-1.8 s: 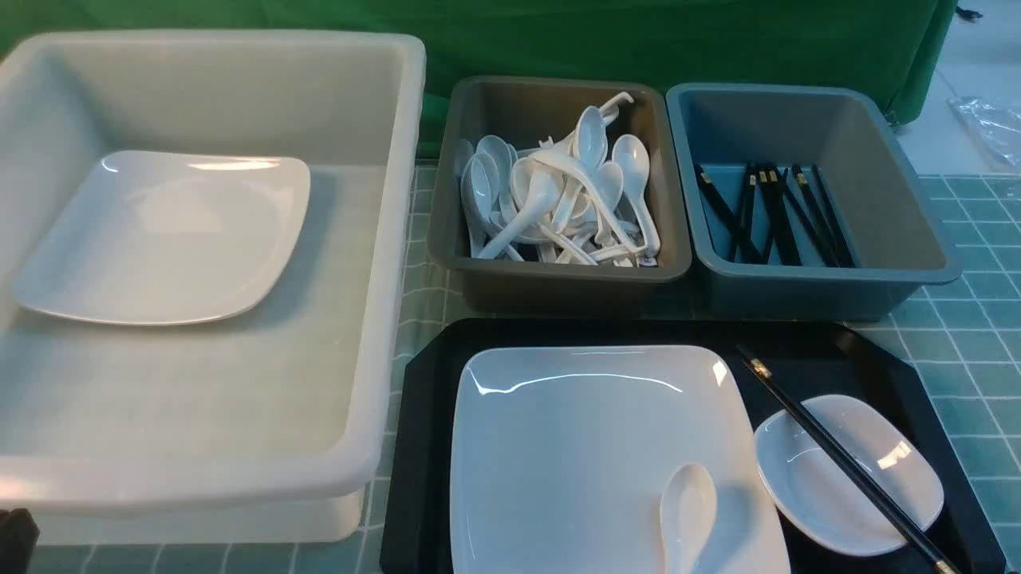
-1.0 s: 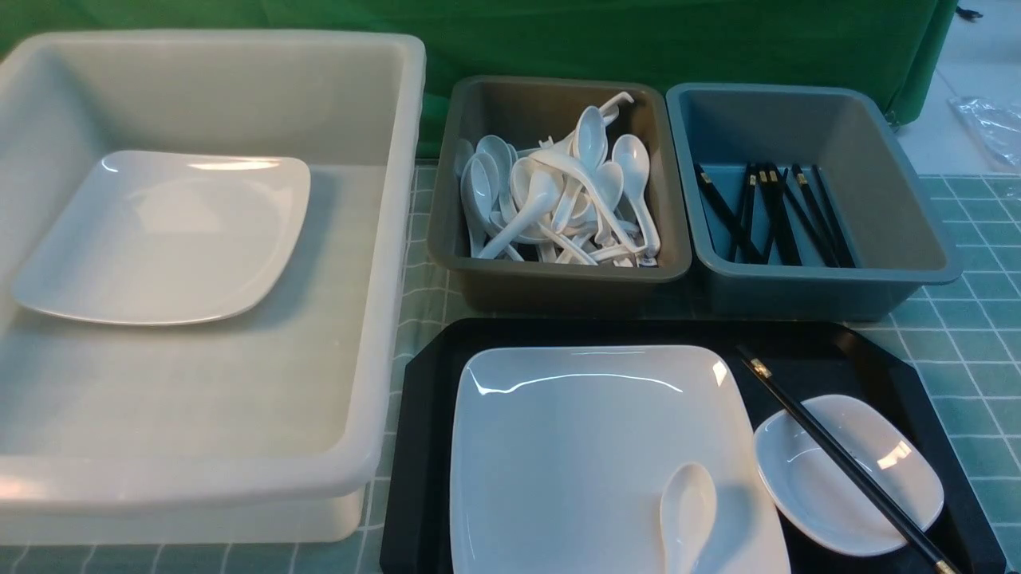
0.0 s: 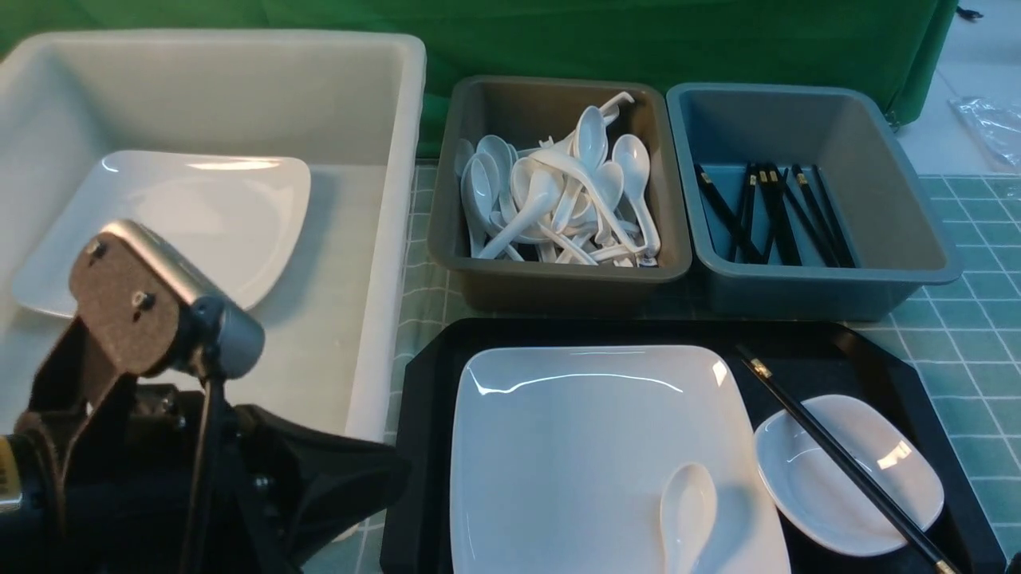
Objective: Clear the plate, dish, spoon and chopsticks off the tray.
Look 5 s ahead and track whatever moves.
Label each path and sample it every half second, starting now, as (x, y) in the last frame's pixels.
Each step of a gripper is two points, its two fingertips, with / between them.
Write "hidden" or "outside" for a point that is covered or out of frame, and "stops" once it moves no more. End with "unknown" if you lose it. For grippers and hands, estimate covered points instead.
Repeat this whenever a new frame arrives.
black chopsticks with gold bands: (850, 464) (850, 464) (850, 464) (850, 464) (866, 431) (877, 382) (853, 299) (828, 215) stops
small white dish: (849, 474) (849, 474) (849, 474) (849, 474) (849, 474) (849, 474) (849, 474) (849, 474) (849, 474) (849, 474) (869, 469)
robot's left gripper: (387, 474)/(389, 476) (402, 454)/(404, 457) (359, 454)/(361, 458) (330, 456)/(332, 459) (328, 453)/(330, 457) (323, 401)/(325, 404) (317, 371)/(320, 374) (323, 409)/(325, 413) (327, 472)/(329, 475) (326, 479)/(328, 482) (326, 491)/(328, 495)
robot's right gripper: outside outside (876, 480)/(912, 463) (818, 477)/(863, 455) (831, 478)/(841, 472) (834, 319)/(845, 313) (772, 113)/(789, 115) (833, 143)/(868, 138) (857, 411)/(881, 379) (827, 571)/(850, 497) (823, 561)/(831, 520)

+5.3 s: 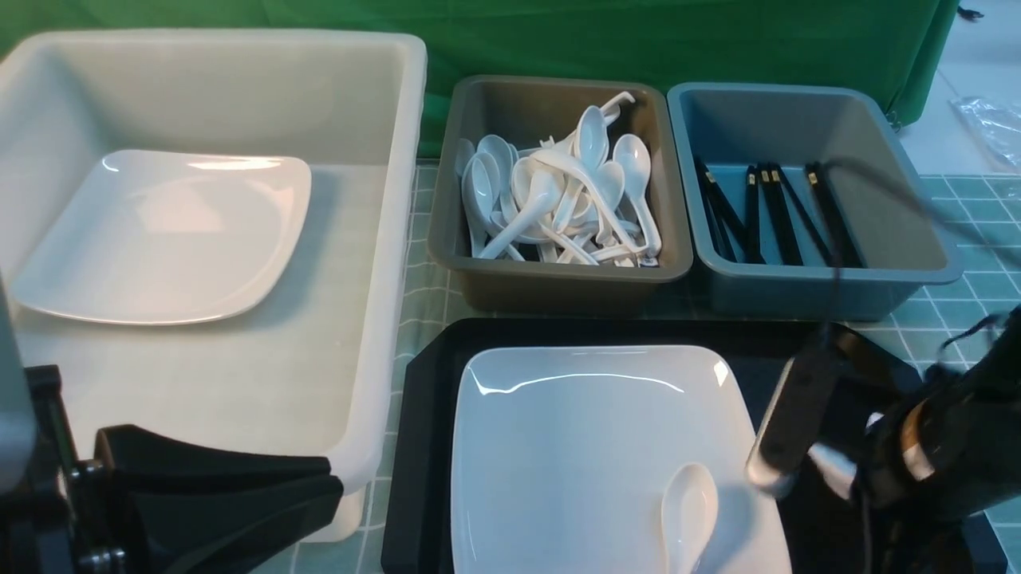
small white dish: (885, 466) (528, 207) (266, 288) (273, 364) (268, 408) (261, 409) stops
white soup spoon: (688, 525) (688, 525) (688, 525) (688, 525) (688, 525) (688, 525) (688, 525) (684, 524) (633, 495) (636, 214) (604, 130)
robot's left gripper: (322, 490)/(323, 494) (5, 486)/(7, 489) outside outside outside outside (70, 526)/(72, 530) (173, 497)/(175, 500) (177, 502)/(179, 505) (178, 485)/(180, 489) (184, 473)/(186, 477)
robot's right gripper: (861, 509)/(864, 498) (504, 261)/(509, 249) (200, 370)/(202, 360) (255, 393)/(260, 371) (257, 408)/(271, 361) (379, 273)/(396, 253) outside/(763, 552) outside (631, 526)/(653, 524) (629, 199)/(649, 200) (577, 105)/(630, 109)

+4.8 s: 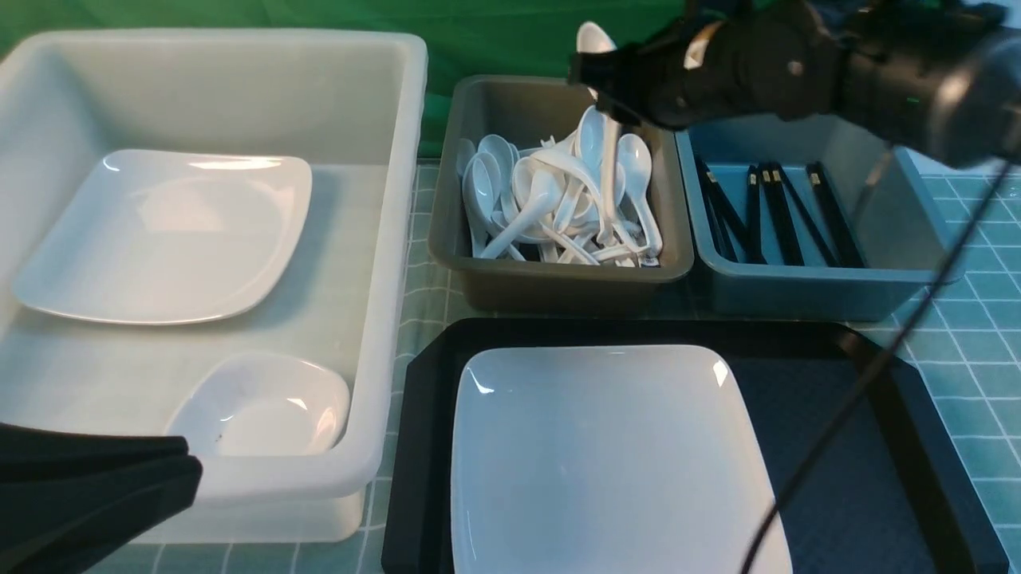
white soup spoon: (603, 121) (605, 140) (608, 158) (609, 169) stops
large white square plate: (613, 472) (613, 472) (613, 472) (613, 472) (615, 471) (618, 467) (617, 483) (650, 445) (554, 232) (358, 194) (163, 222)
robot's left gripper: (179, 471)/(181, 475) (232, 483)/(234, 487) outside outside outside outside outside (553, 519)/(552, 527) (475, 301)/(475, 310) (147, 225)/(150, 230) (180, 259)/(182, 263)
robot's right gripper: (598, 95)/(617, 98) (615, 106)/(663, 99) (794, 253)/(799, 249) (976, 369)/(985, 364) outside outside outside outside outside (994, 200)/(998, 198) (981, 222)/(984, 220)

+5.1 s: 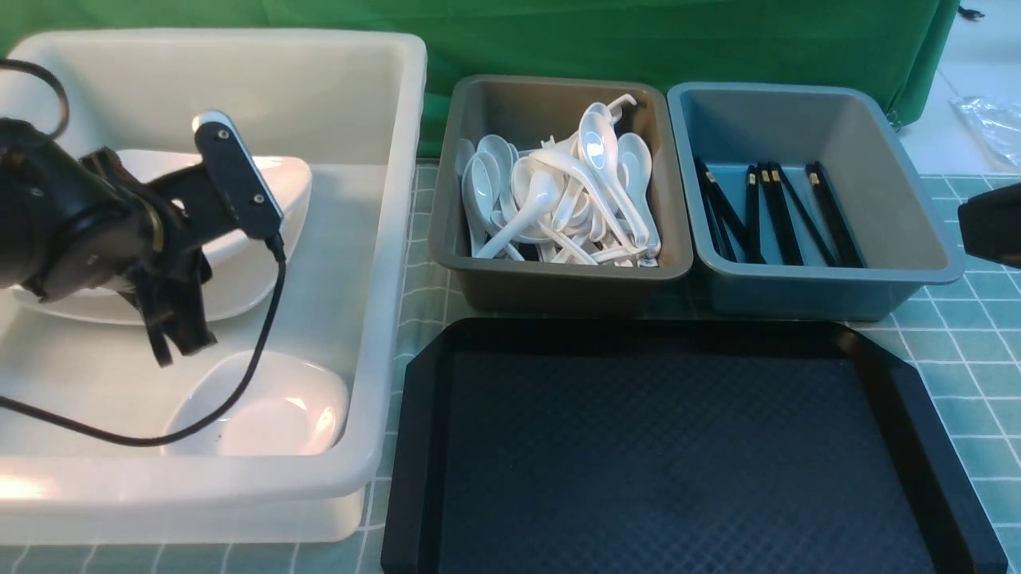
robot's left gripper: (186, 264)/(188, 268) (189, 247)/(222, 296) (141, 68)/(160, 73) outside (50, 348)/(53, 350) (52, 356)/(55, 358) (49, 358)/(53, 360) (51, 361)/(55, 363) outside (16, 532)/(19, 532) (13, 531)/(16, 531)
robot's right gripper: (980, 223)/(984, 221) (954, 288)/(957, 286) (983, 347)/(988, 343) (985, 340)/(993, 336) (980, 338)/(994, 330) outside outside outside outside stops

